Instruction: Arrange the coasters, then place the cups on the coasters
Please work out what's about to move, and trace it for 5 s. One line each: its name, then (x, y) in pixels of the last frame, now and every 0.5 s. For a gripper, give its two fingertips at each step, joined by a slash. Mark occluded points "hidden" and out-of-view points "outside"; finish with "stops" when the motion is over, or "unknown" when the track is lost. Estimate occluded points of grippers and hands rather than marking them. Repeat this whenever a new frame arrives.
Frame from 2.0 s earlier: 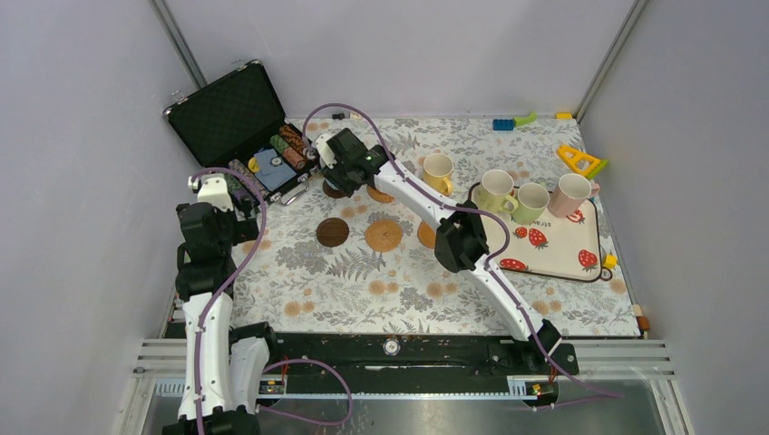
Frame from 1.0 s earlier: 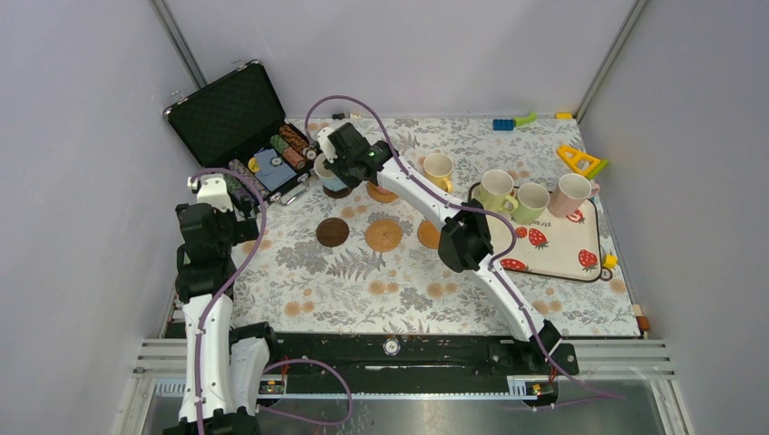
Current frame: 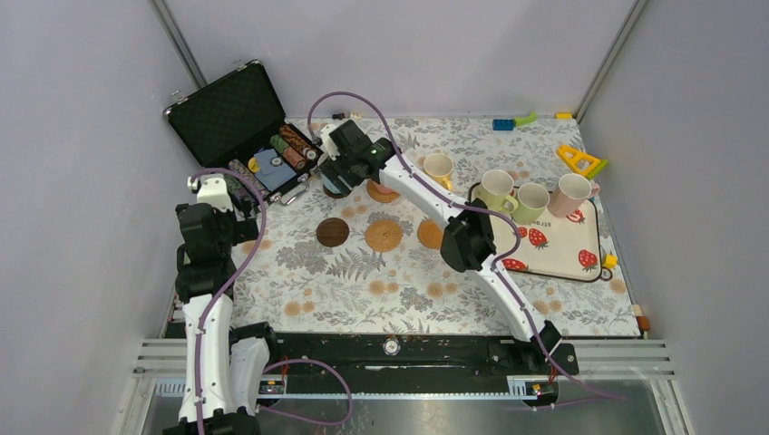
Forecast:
robot's right gripper: (342, 188)/(359, 169) (379, 152)/(407, 126) (478, 187)/(509, 171) (485, 196)/(513, 184) (484, 201)/(510, 189) (486, 202)/(510, 189) (481, 211)/(504, 201) (483, 210)/(503, 203) (484, 209)/(502, 204) (489, 204)/(505, 201) (493, 202)/(498, 201)

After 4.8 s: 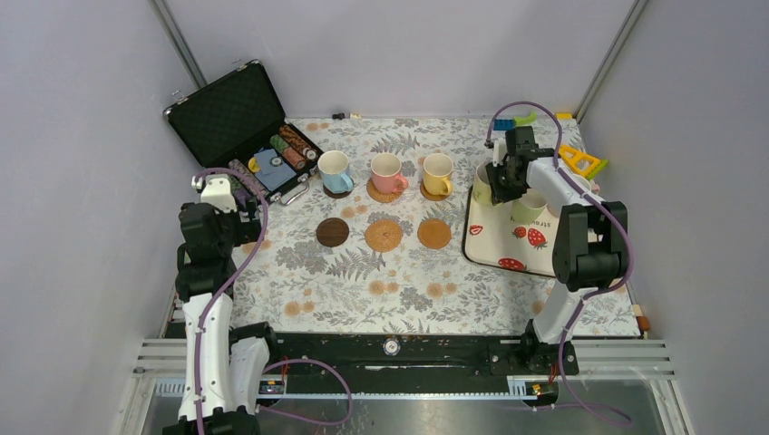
yellow-green mug: (489, 185) (492, 179) (482, 161) (417, 164) (339, 173) (329, 190) (324, 202) (326, 209) (327, 214) stops
robot's right gripper: (492, 203)/(498, 201) (496, 202)/(501, 201) (499, 185)/(504, 183) (429, 174)/(433, 170) (364, 194)/(367, 189) (346, 211)/(349, 206) (342, 216)/(345, 212) (343, 225)/(346, 221) (344, 228)/(347, 224) (344, 231)/(348, 226) (349, 228)/(367, 200)

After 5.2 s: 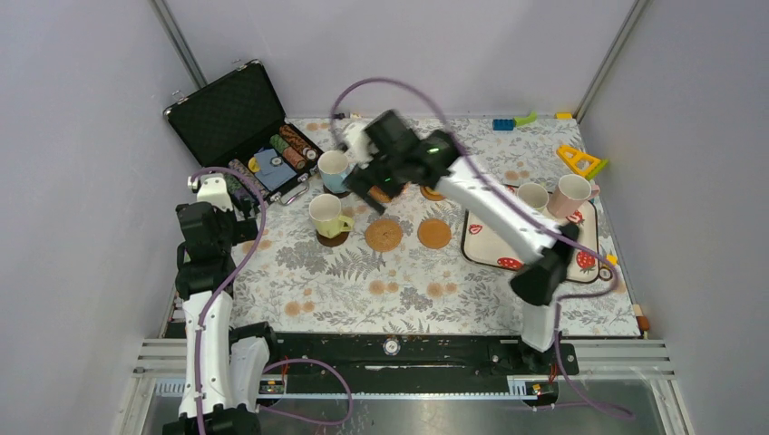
pale green mug: (530, 203) (530, 203) (530, 203) (530, 203) (530, 203) (528, 206) (527, 208) (525, 211) (523, 213) (521, 215) (519, 219)
robot's right gripper: (371, 203)/(393, 173) (497, 191)/(527, 172) (529, 186)/(549, 161) (530, 175)/(549, 149) (537, 169)/(559, 144) (543, 190)/(558, 162) (544, 196)/(557, 167) (546, 207)/(554, 175) (543, 217)/(544, 186) (539, 222)/(539, 193) (528, 234)/(527, 208)

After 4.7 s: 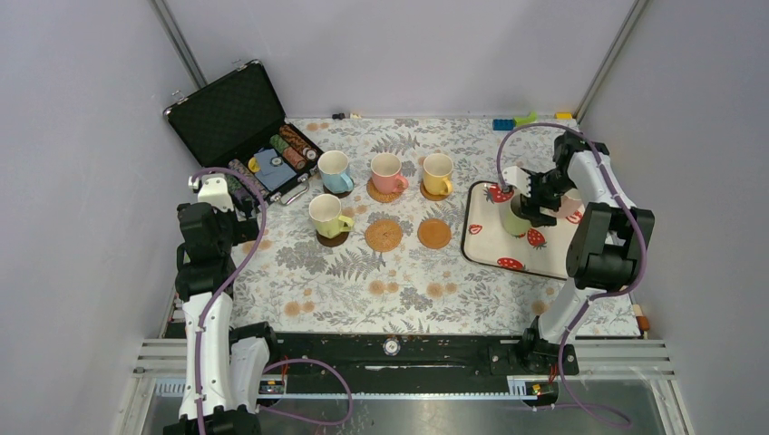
pale green mug: (520, 215) (518, 223) (515, 230) (513, 229) (510, 213) (464, 193) (399, 198) (391, 212) (386, 222) stops
robot's right gripper: (533, 226)/(532, 200) (528, 238)/(527, 211) (539, 247)/(539, 218) (534, 242)/(534, 230) (532, 232)/(533, 228) (481, 213)/(482, 208) (411, 200)/(413, 196) (409, 223)/(410, 219) (406, 231)/(407, 227) (404, 233)/(405, 229) (402, 244)/(409, 219)

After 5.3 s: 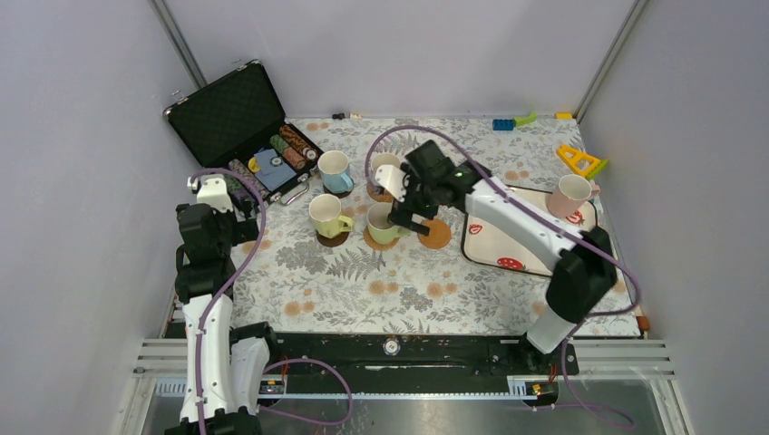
pale pink mug: (571, 195) hidden (571, 195) (570, 195) (568, 196) (567, 196) (562, 195) (553, 202) (549, 201) (548, 197) (547, 194)
robot's right gripper: (411, 228)/(419, 194) (505, 198)/(528, 168) (572, 202)/(597, 175) (600, 195)/(607, 164) (600, 201)/(602, 172) (590, 204)/(591, 178) (588, 200)/(588, 191) (575, 223)/(575, 213) (553, 229)/(569, 213) (543, 220)/(567, 212) (552, 213)/(556, 212)

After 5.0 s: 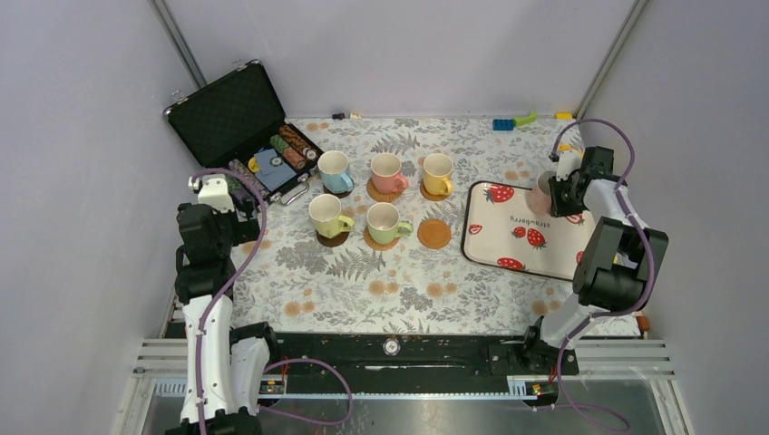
pale pink mug: (547, 193) (513, 186) (452, 200) (445, 211) (440, 220) stops
robot's right gripper: (552, 213)/(557, 213) (524, 199)/(529, 197) (454, 233)/(456, 229) (457, 236)/(460, 232) (456, 236)/(459, 232) (454, 236)/(458, 232) (454, 236)/(458, 232) (451, 238)/(455, 233) (445, 249)/(463, 225) (459, 224)/(481, 196) (499, 204)/(539, 181)

